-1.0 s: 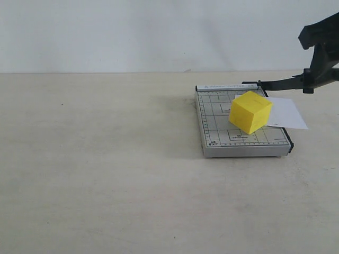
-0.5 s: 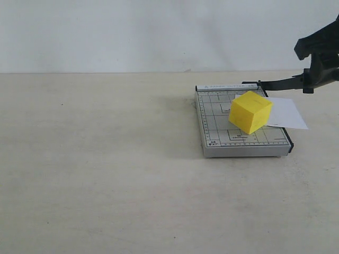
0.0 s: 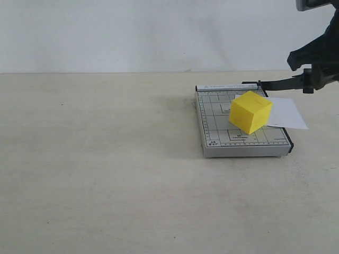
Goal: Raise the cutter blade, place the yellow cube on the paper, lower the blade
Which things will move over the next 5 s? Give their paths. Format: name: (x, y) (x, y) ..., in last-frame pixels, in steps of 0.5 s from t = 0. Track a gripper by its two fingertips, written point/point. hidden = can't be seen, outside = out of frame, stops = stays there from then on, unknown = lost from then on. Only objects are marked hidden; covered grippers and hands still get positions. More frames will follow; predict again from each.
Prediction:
black cutter blade with handle: (303, 82) (303, 83) (299, 111) (298, 128) (297, 131) (296, 134) stops
white paper piece: (287, 113) (287, 113) (287, 114) (289, 116) (291, 118) (300, 127) (305, 133) stops
robot's right gripper: (331, 76)/outside (333, 75)/outside (323, 133)/(337, 132) (317, 161)/(329, 160) (313, 170)/(325, 170) (311, 175)/(323, 175) (302, 171)/(332, 171) outside outside outside outside

